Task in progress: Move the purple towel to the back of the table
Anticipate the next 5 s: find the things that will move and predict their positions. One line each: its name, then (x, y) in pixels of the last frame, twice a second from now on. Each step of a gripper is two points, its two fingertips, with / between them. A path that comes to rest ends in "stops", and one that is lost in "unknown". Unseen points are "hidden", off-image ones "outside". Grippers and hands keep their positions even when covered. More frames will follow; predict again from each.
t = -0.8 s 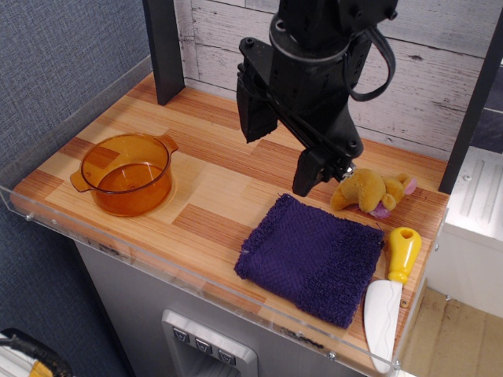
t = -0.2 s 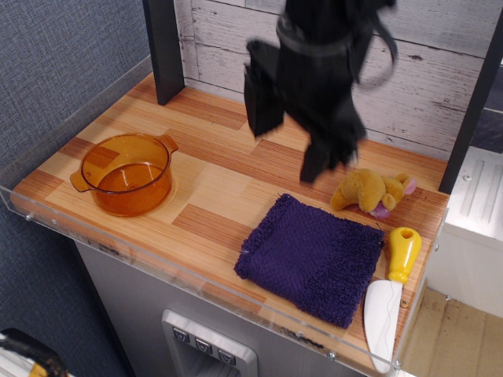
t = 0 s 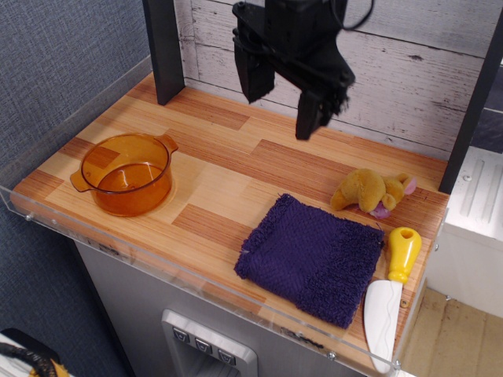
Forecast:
purple towel: (310, 259) (310, 259) (310, 260) (310, 260) (301, 233) (289, 200) (278, 167) (265, 157) (252, 147) stops
brown plush mouse: (371, 192) (371, 192) (371, 192) (371, 192) (367, 177) (361, 159) (356, 140) stops
black robot gripper: (255, 99)/(303, 138) (240, 130)/(283, 162) (255, 177)/(290, 216) (269, 224)/(297, 270) (264, 211)/(293, 252) (254, 184)/(287, 216) (244, 156)/(280, 181) (231, 148)/(266, 172) (218, 140)/(253, 163) (218, 106)/(258, 128) (214, 66)/(260, 87)

